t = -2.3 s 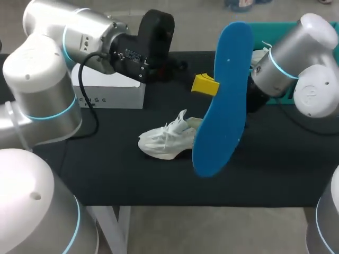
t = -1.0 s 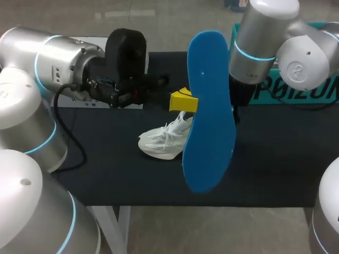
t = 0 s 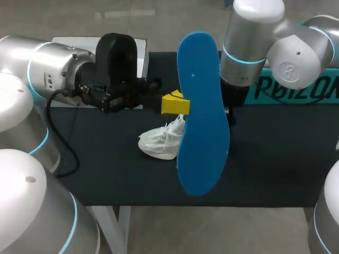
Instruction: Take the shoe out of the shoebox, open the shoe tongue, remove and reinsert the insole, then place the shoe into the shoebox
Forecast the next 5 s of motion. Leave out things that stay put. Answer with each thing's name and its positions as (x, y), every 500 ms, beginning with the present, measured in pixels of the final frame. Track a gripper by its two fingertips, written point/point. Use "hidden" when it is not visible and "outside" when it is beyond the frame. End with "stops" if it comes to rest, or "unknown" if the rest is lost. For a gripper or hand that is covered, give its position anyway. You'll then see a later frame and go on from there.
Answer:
white sneaker: (183, 136) (183, 136) (183, 136) (183, 136) (183, 136) (183, 133) (182, 126) (182, 119) (186, 110) (197, 113) (201, 121)
robot's right gripper: (223, 136)/(222, 114) (223, 136)/(222, 114) (223, 136)/(222, 114) (222, 131)/(221, 109) (206, 127)/(205, 106) (193, 132)/(190, 116) (192, 127)/(192, 126) (188, 112)/(188, 111) (195, 109)/(196, 108) (200, 113)/(202, 113) (204, 120)/(205, 120)

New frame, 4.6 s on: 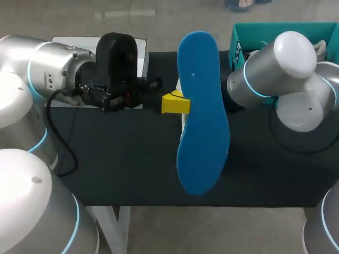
blue and black insole: (203, 114) (203, 114) (203, 114) (203, 114) (203, 114) (203, 114) (203, 114) (203, 114) (196, 106) (194, 93) (194, 88)
white sneaker: (199, 115) (201, 123) (202, 127) (200, 130) stops
robot's left gripper: (188, 106)/(188, 106) (188, 106)/(188, 106) (188, 106)/(188, 106) (188, 105)/(188, 106) (189, 105)/(188, 106) (189, 105)/(188, 106) (189, 105)/(188, 106) (189, 105)/(188, 106) (185, 111)/(185, 111) (181, 91)/(180, 92) (182, 89)/(182, 90)
robot's right gripper: (203, 115)/(204, 115) (204, 119)/(205, 119) (206, 123)/(207, 123) (202, 99)/(218, 104) (211, 96)/(228, 106) (230, 67)/(238, 87) (244, 36)/(249, 63) (240, 32)/(240, 59) stops

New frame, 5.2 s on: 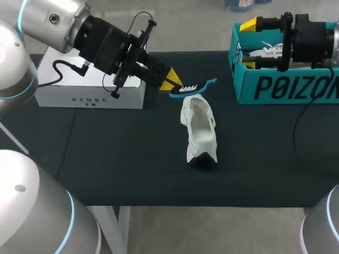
blue and black insole: (193, 88) (195, 74) (204, 66) (211, 77) (214, 73) (216, 76) (214, 89) (210, 87) (206, 85) stops
robot's left gripper: (181, 88)/(180, 88) (183, 74)/(182, 74) (191, 71)/(191, 71) (200, 80)/(200, 80) (204, 75)/(204, 75) (209, 79)/(202, 84) (203, 62)/(174, 79) (216, 49)/(181, 60) (217, 42)/(180, 46) stops
robot's right gripper: (240, 30)/(241, 58) (233, 35)/(235, 63) (230, 29)/(232, 57) (226, 36)/(227, 57) (223, 51)/(223, 59) (223, 60)/(223, 62) (219, 72)/(219, 73) (213, 70)/(213, 72) (211, 66)/(212, 67) stops

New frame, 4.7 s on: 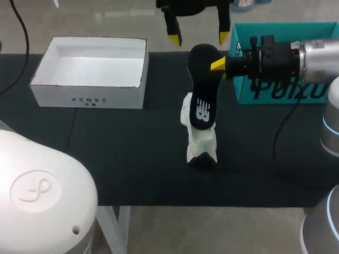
blue and black insole: (204, 85) (205, 86) (210, 80) (217, 74) (216, 67) (215, 71) (213, 79) (212, 86) (210, 91) (205, 101) (198, 115)
robot's left gripper: (218, 42)/(181, 44) (224, 37)/(187, 42) (217, 29)/(183, 44) (204, 34)/(176, 53) (210, 35)/(192, 62) (206, 46)/(199, 59) (212, 51)/(210, 57) (211, 61)/(210, 62) (208, 67)/(207, 69) (204, 80)/(203, 81) (196, 95)/(195, 97)
robot's right gripper: (211, 68)/(211, 69) (211, 68)/(211, 70) (217, 67)/(217, 68) (223, 55)/(223, 57) (222, 48)/(222, 49) (221, 52)/(220, 53) (219, 55)/(219, 57) (228, 50)/(227, 63) (247, 46)/(252, 73) (260, 60)/(271, 81) (276, 82)/(290, 100)

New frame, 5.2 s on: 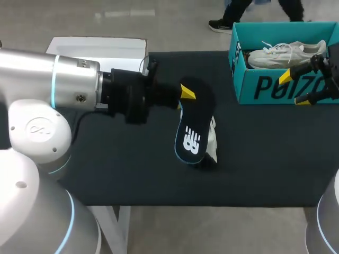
blue and black insole: (195, 120) (195, 119) (197, 121) (201, 123) (208, 126) (209, 129) (210, 135) (207, 138) (205, 141) (204, 141) (205, 138)
robot's left gripper: (194, 98)/(193, 99) (192, 98)/(192, 99) (192, 103)/(191, 104) (190, 111)/(189, 112) (202, 113)/(201, 115) (203, 119)/(202, 120) (206, 129)/(205, 130) (202, 128)/(202, 130) (203, 134)/(202, 135) (201, 135)/(200, 136) (199, 131)/(198, 132)

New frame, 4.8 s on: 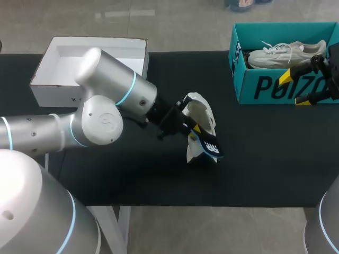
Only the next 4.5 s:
blue and black insole: (204, 139) (206, 136) (204, 136) (204, 131) (204, 129) (204, 128) (204, 126) (203, 124) (202, 123) (201, 121)
robot's left gripper: (198, 133)/(198, 134) (203, 129)/(201, 132) (201, 132)/(200, 134) (197, 130)/(197, 131) (201, 124)/(200, 127) (200, 130)/(199, 131) (196, 126)/(196, 127) (204, 127)/(200, 133) (199, 127)/(199, 127) (205, 122)/(201, 129)

